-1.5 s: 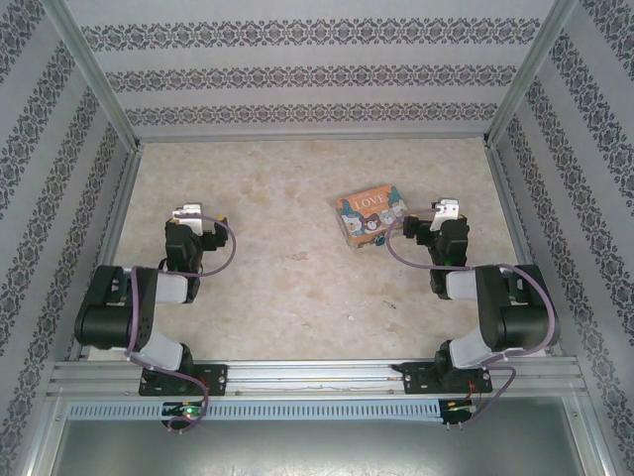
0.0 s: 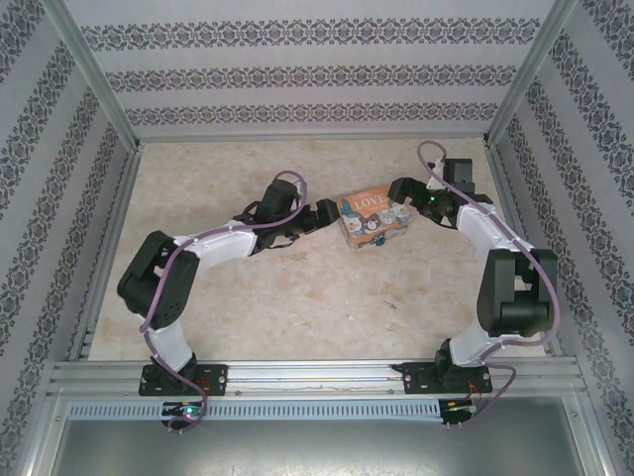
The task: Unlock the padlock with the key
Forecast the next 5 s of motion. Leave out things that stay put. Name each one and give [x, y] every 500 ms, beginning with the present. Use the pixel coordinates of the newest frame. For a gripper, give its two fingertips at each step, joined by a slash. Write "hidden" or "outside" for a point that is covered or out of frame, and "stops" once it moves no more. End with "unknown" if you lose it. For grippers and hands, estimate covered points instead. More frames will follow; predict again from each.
orange LOVE tin box: [372, 216] [371, 218] [370, 220] [364, 223] [339, 234] [317, 245] [312, 249] stops
small blue padlock: [379, 241] [376, 243] [373, 245] [365, 249] [336, 261] [309, 270] [301, 273] stops
robot's left gripper: [312, 225]/[336, 214] [338, 233]/[361, 220] [344, 232]/[366, 219] [331, 233]/[352, 220] [307, 241]/[327, 228] [283, 240]/[304, 226] [279, 242]/[300, 228] [258, 227]/[281, 214] [229, 231]/[257, 220] [222, 237]/[251, 225] [221, 237]/[250, 225]
robot's right gripper: [393, 192]/[418, 206] [387, 193]/[411, 206] [384, 195]/[404, 208] [373, 209]/[394, 221] [347, 231]/[369, 240] [320, 254]/[344, 261] [314, 260]/[341, 266] [344, 262]/[377, 264] [379, 296]/[405, 297] [388, 304]/[402, 305] [388, 306]/[398, 307]

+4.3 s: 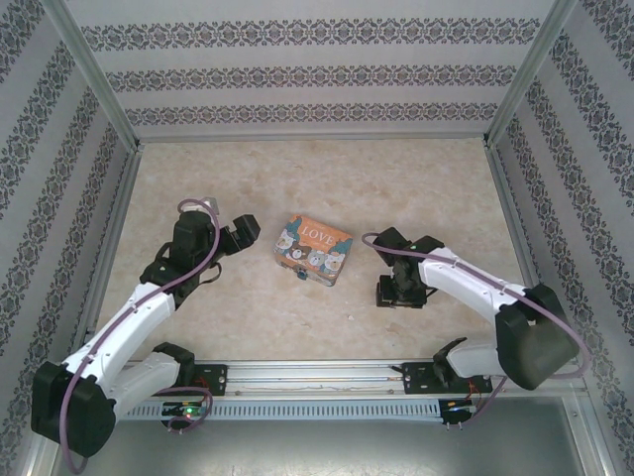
small metal key: [390, 304] hidden hidden hidden [367, 267] [353, 251] [341, 239] [335, 237] [335, 236] [322, 222] [307, 223]
robot's left gripper: [225, 234]/[253, 222] [221, 236]/[250, 225] [221, 237]/[250, 225] [221, 237]/[250, 225] [225, 238]/[253, 227] [267, 228]/[283, 226] [308, 230]/[320, 231] [326, 228]/[334, 228] [333, 229]/[333, 229] [319, 219]/[319, 219] [306, 217]/[306, 217]
robot's right gripper: [385, 304]/[405, 305] [388, 306]/[398, 307] [390, 307]/[398, 308] [393, 309]/[395, 309] [381, 289]/[381, 289] [354, 254]/[354, 254] [339, 242]/[339, 242] [335, 242]/[335, 242] [334, 244]/[334, 244] [351, 231]/[360, 236] [338, 240]/[348, 240]

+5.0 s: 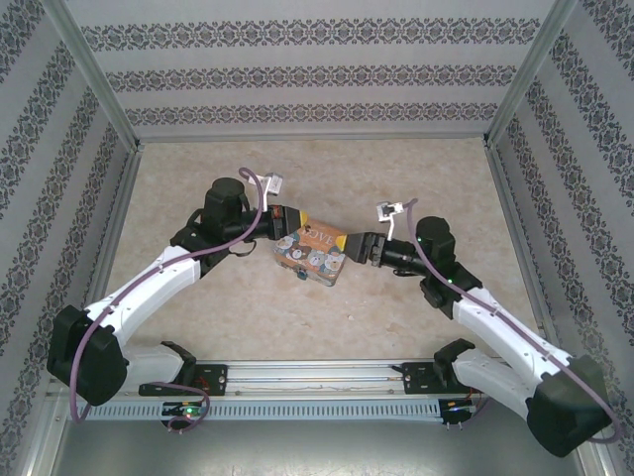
small metal key: [307, 223] [308, 226] [308, 229] [307, 229] [309, 230] [311, 240] [309, 247] stops
robot's left gripper: [306, 217]/[306, 217] [307, 222]/[307, 222] [308, 222]/[308, 222] [308, 221]/[308, 221] [285, 215]/[295, 215] [245, 240]/[269, 241] [252, 264]/[272, 265] [263, 264]/[280, 265] [273, 269]/[286, 270] [283, 275]/[296, 278] [287, 275]/[299, 278]
robot's right gripper: [337, 240]/[347, 240] [316, 239]/[323, 238] [307, 238]/[312, 238] [308, 236]/[308, 236] [312, 237]/[312, 237] [315, 246]/[315, 246] [314, 253]/[314, 253] [312, 255]/[312, 255] stops

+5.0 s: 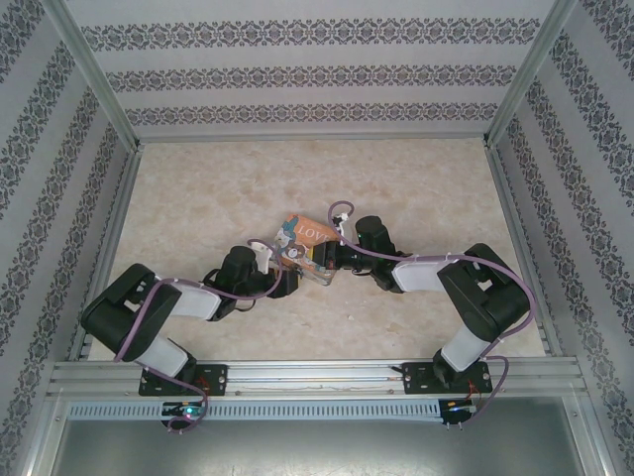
small blue padlock: [298, 273] [298, 273] hidden hidden hidden [313, 266] [315, 264] [318, 260] stops
small metal key: [305, 249] [305, 249] [305, 249] [305, 249] [306, 248] [319, 251] [330, 265] [334, 284] [333, 281] [331, 272] [328, 267]
robot's left gripper: [287, 275]/[299, 278] [292, 271]/[303, 274] [300, 274]/[310, 277] [301, 274]/[310, 275] [304, 273]/[309, 273] [305, 269]/[310, 269] [309, 266]/[314, 265] stops
robot's right gripper: [308, 254]/[308, 254] [308, 254]/[308, 254] [308, 254]/[308, 254] [308, 254]/[308, 254] [309, 253]/[309, 253] [322, 248]/[322, 248] [330, 279]/[330, 279] [332, 294]/[332, 294] [328, 284]/[328, 284] [326, 280]/[326, 280] [326, 278]/[326, 278]

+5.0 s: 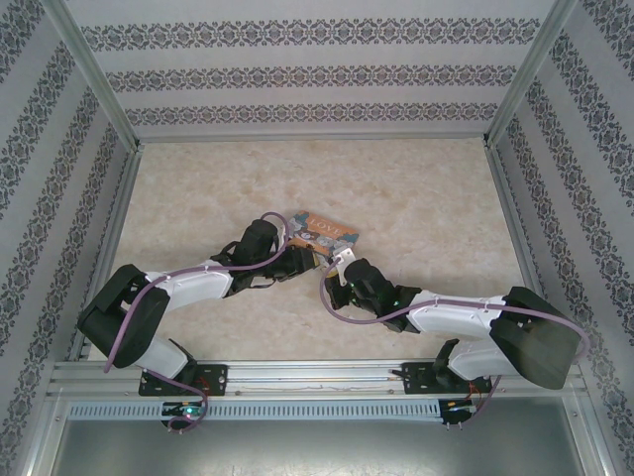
orange LOVE tin box: [319, 243] [319, 243] [319, 243] [319, 243] [319, 242] [319, 241] [318, 239] [316, 236] [313, 233] stops
small metal key: [328, 267] [325, 264] [325, 263] [325, 263] [325, 262] [323, 261] [322, 259] [321, 256] [320, 253] [319, 254] [320, 259]
robot's right gripper: [326, 278]/[326, 278] [325, 276]/[325, 276] [325, 275]/[325, 275] [325, 275]/[325, 275] [324, 273]/[324, 273] [323, 272]/[323, 272] [320, 271]/[320, 271] [318, 264]/[318, 264] [314, 260]/[314, 260] [315, 262]/[315, 261] [317, 267]/[317, 267]

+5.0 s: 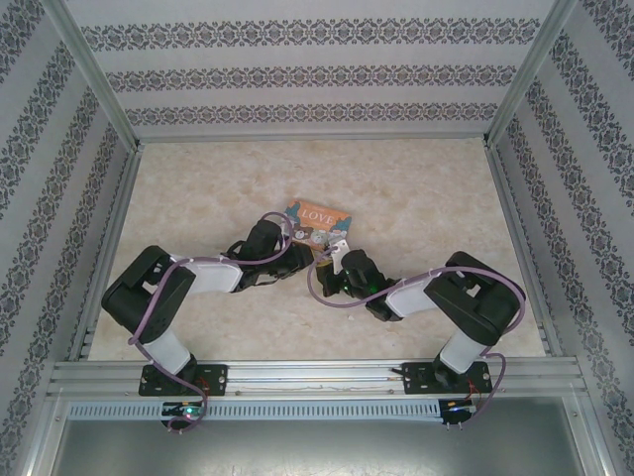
small blue padlock: [315, 255] [314, 259] [310, 262] stops
small metal key: [320, 259] [320, 262] [319, 264] [317, 267] [311, 272] stops
robot's left gripper: [310, 262]/[314, 259] [307, 267]/[314, 262] [300, 261]/[312, 253] [272, 258]/[283, 250] [271, 266]/[280, 257] [277, 269]/[284, 259] [281, 269]/[288, 260] [289, 269]/[296, 260] [297, 269]/[303, 261] [300, 267]/[305, 260] [303, 264]/[306, 259]

